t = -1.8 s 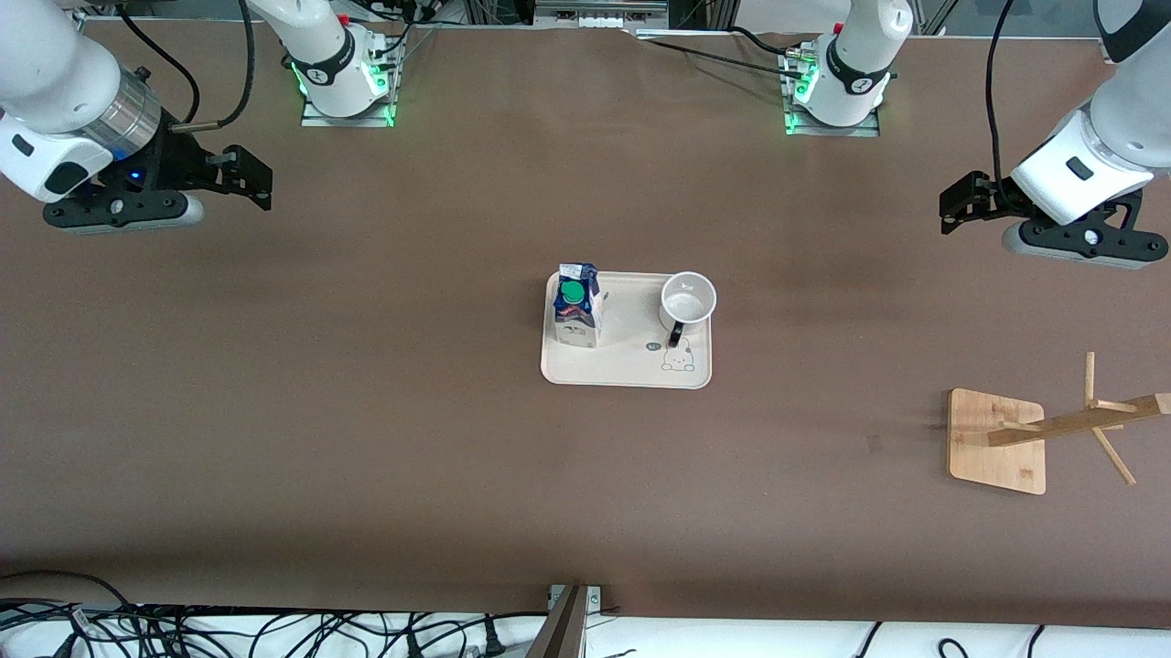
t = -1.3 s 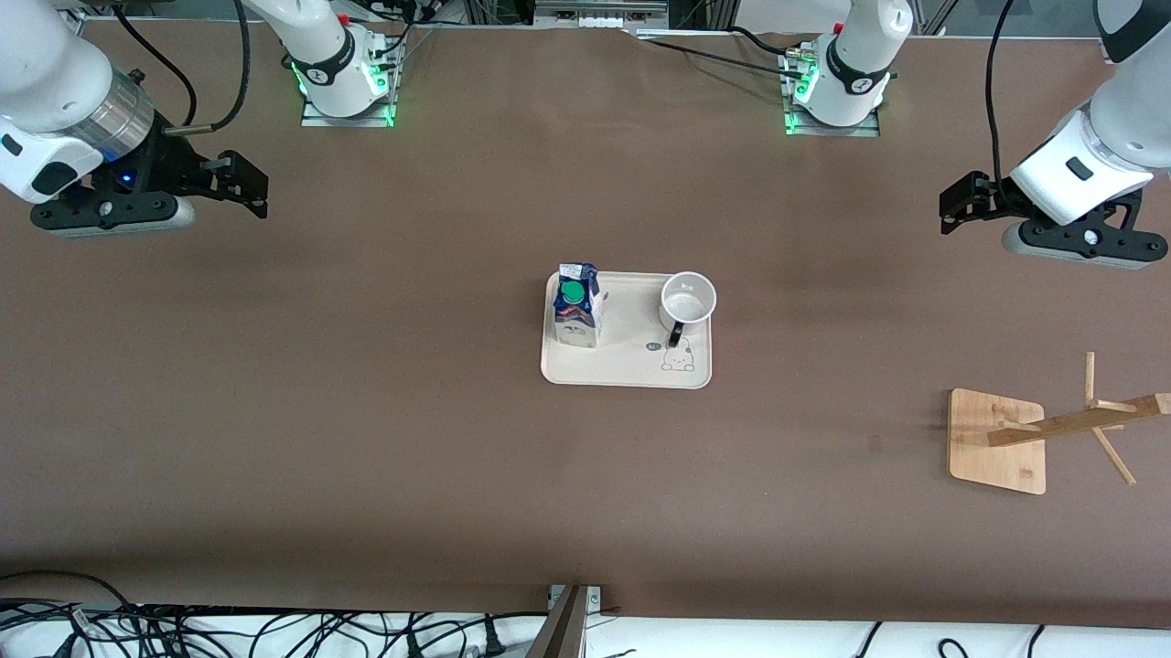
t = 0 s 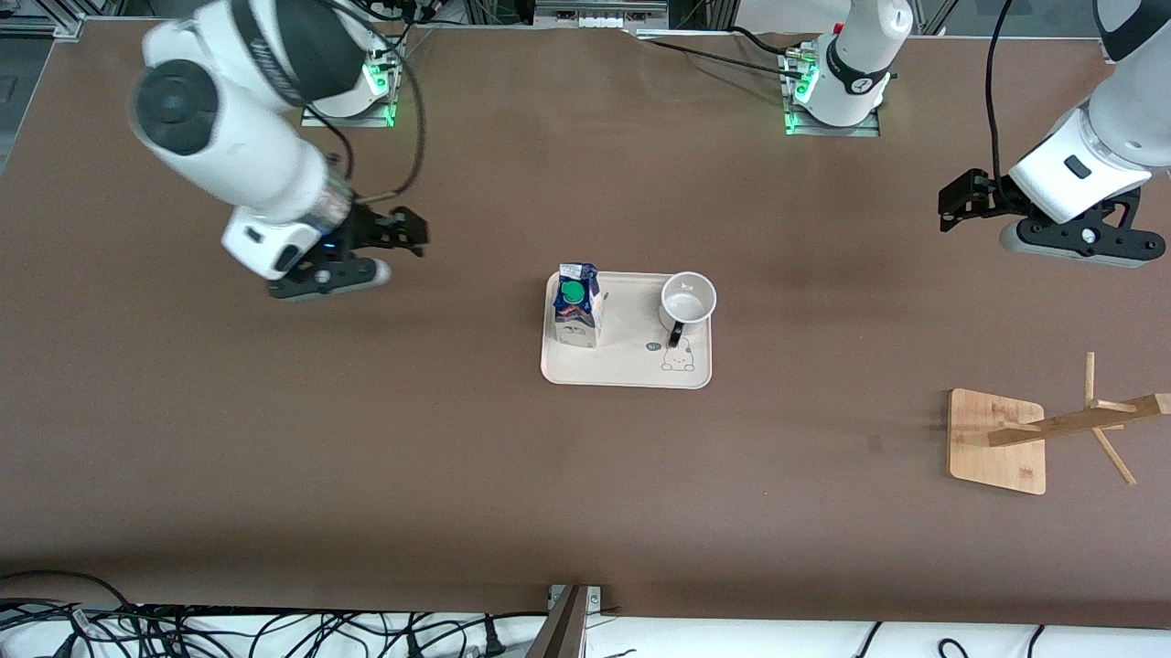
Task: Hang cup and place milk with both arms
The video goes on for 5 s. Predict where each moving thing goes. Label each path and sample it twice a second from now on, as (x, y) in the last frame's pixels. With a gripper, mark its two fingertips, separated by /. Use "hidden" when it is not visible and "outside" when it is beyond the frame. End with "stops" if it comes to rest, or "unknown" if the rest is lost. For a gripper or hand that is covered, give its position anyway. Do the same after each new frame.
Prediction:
blue and white milk carton: (578, 305) (578, 305) (578, 305) (574, 310) (569, 314) (502, 327) (401, 343) (340, 335) stops
robot's left gripper: (946, 225)/(1020, 235) (944, 227)/(1018, 237) (944, 227)/(1018, 238) (944, 227)/(1018, 238) (944, 227)/(1018, 238) (942, 227)/(1016, 238) (941, 228)/(1016, 240) (910, 220)/(985, 237) (869, 235)/(938, 255) (787, 288)/(847, 312) (688, 312)/(742, 332)
robot's right gripper: (351, 262)/(413, 251) (508, 276)/(566, 277) (551, 291)/(605, 296) (552, 295)/(601, 300) (559, 308)/(577, 310) (497, 312)/(517, 312) (376, 345)/(396, 342) (314, 341)/(334, 337) (308, 343)/(333, 340) (282, 349)/(335, 343) (219, 321)/(282, 313)

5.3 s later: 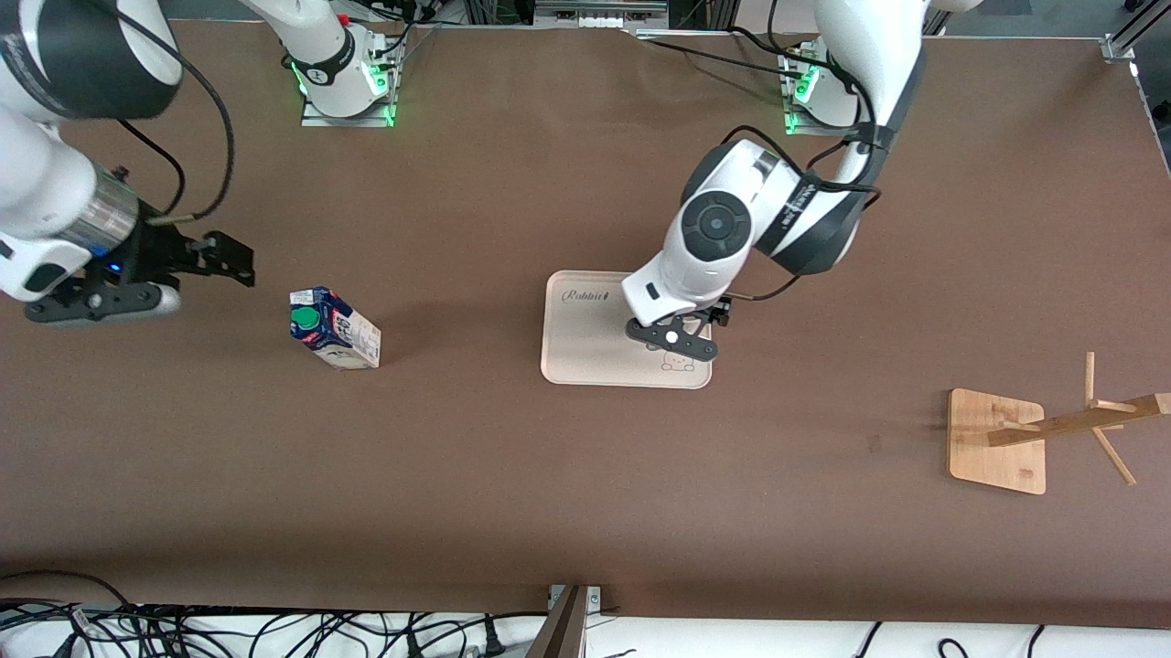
white smiley mug: hidden hidden (687, 303) (688, 303) (690, 310) (793, 335) (902, 371) (992, 387) (1034, 384) (1056, 375) (1078, 366)
robot's left gripper: (648, 303)/(701, 319) (649, 300)/(700, 315) (648, 288)/(693, 302) (661, 292)/(678, 298) (662, 299)/(666, 300) (744, 317)/(748, 317) (875, 350)/(879, 351) (977, 367)/(982, 367) (1023, 368)/(1028, 368) (1041, 361)/(1045, 360) (1058, 358)/(1063, 358)
robot's right gripper: (177, 287)/(247, 279) (124, 260)/(199, 254) (112, 248)/(187, 243) (116, 235)/(190, 229) (114, 234)/(188, 229) (109, 238)/(183, 233) stops

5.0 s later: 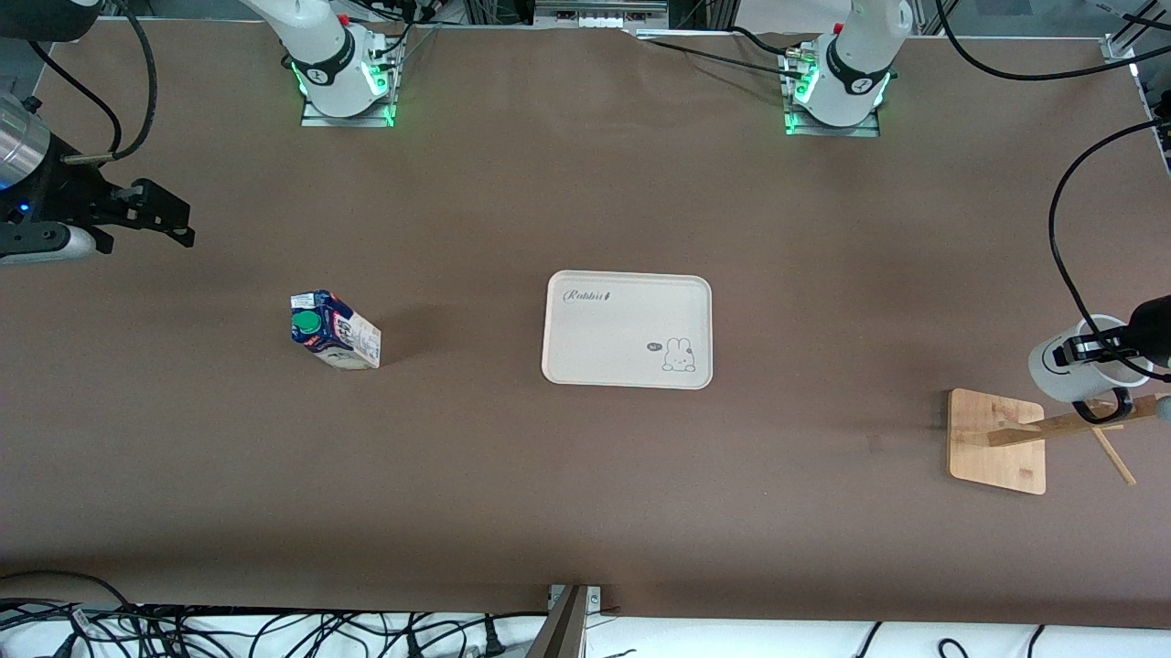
white smiley mug: (1080, 366) (1087, 371) (1086, 439) (1070, 410) (1067, 406) (1072, 423) (1070, 416) stops
robot's left gripper: (1058, 358)/(1063, 357) (1066, 355)/(1070, 354) (1043, 354)/(1071, 353) (981, 329)/(1047, 335) (957, 316)/(1027, 327) (949, 313)/(1020, 325) (930, 297)/(1002, 312) (971, 283)/(1043, 290) (974, 270)/(1044, 277) (976, 266)/(1046, 272) (958, 258)/(1029, 267)

